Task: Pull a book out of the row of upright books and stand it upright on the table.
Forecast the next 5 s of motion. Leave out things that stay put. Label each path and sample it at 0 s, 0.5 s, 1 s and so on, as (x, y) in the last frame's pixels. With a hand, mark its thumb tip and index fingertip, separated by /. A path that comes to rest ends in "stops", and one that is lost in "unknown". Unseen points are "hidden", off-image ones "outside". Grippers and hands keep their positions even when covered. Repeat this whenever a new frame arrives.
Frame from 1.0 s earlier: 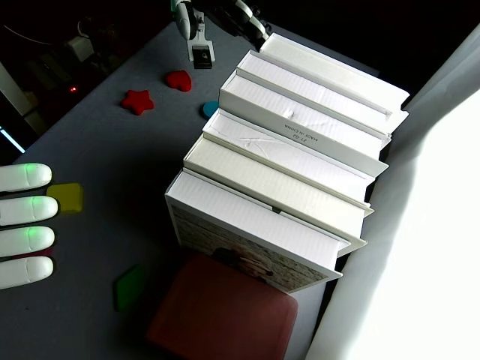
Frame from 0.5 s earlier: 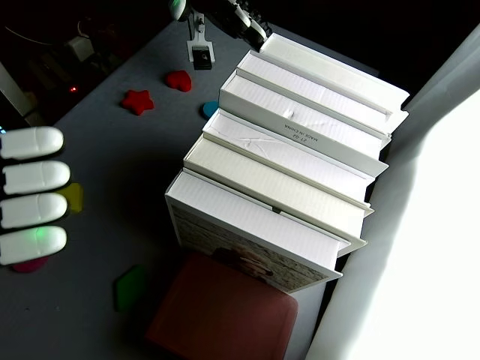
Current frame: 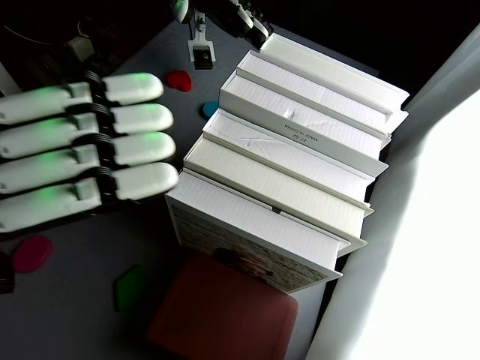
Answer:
white book with dark fashion portrait cover: (264, 189) (264, 189) (238, 170) (212, 151) (200, 143) (200, 143) (200, 143) (187, 143) (165, 144) (144, 144) (110, 128)
cream book with white text label: (253, 214) (253, 214) (252, 215) (251, 216) (251, 216) (251, 216) (251, 216) (244, 228) (233, 247) (222, 267) (217, 274)
white book with brown photo cover: (245, 239) (245, 239) (244, 240) (243, 241) (243, 241) (243, 241) (243, 241) (236, 254) (223, 277) (211, 300) (206, 309)
white book with column emblem: (276, 161) (276, 161) (276, 161) (276, 161) (276, 161) (276, 161) (276, 161) (274, 160) (272, 157) (269, 154) (269, 152)
left robot hand: (30, 218)/(177, 176) (105, 187)/(255, 163) (76, 166)/(209, 131) (46, 145)/(164, 100) (37, 135)/(149, 88) (79, 112)/(176, 33) (96, 122)/(187, 13) (89, 129)/(171, 28) (78, 121)/(145, 49) (68, 112)/(118, 70) (47, 106)/(77, 71)
right robot hand: (182, 22)/(262, 47) (184, 22)/(263, 46) (183, 21)/(265, 44) (183, 20)/(266, 42) (185, 20)/(267, 41) (186, 21)/(268, 40) (186, 22)/(268, 40) (186, 21)/(266, 39) (185, 21)/(263, 37) (185, 20)/(261, 35) (185, 21)/(258, 34)

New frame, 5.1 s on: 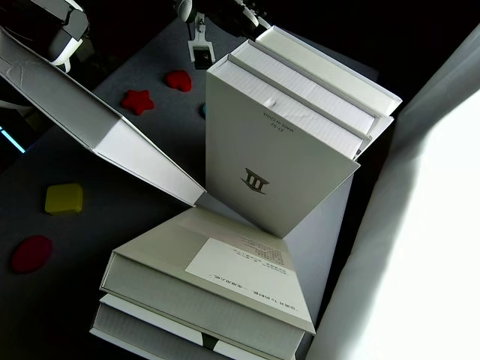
white book with dark fashion portrait cover: (101, 122) (79, 120) (91, 121) (126, 118) (125, 120) (125, 121) (155, 107) stops
left robot hand: (41, 105)/(67, 69) (26, 94)/(49, 61) (41, 100)/(69, 66) (80, 94)/(143, 46) (79, 102)/(172, 33) (80, 103)/(189, 22) (97, 75)/(184, 6) (73, 86)/(200, 10) (40, 115)/(182, 50) (19, 165)/(158, 120) outside
right robot hand: (185, 21)/(258, 34) (185, 22)/(258, 34) (185, 20)/(257, 34) (183, 16)/(251, 36) (189, 31)/(253, 34) (190, 27)/(257, 34) (190, 23)/(259, 33) (190, 24)/(261, 32) (190, 24)/(264, 31) (188, 19)/(267, 29) (183, 7)/(271, 26)

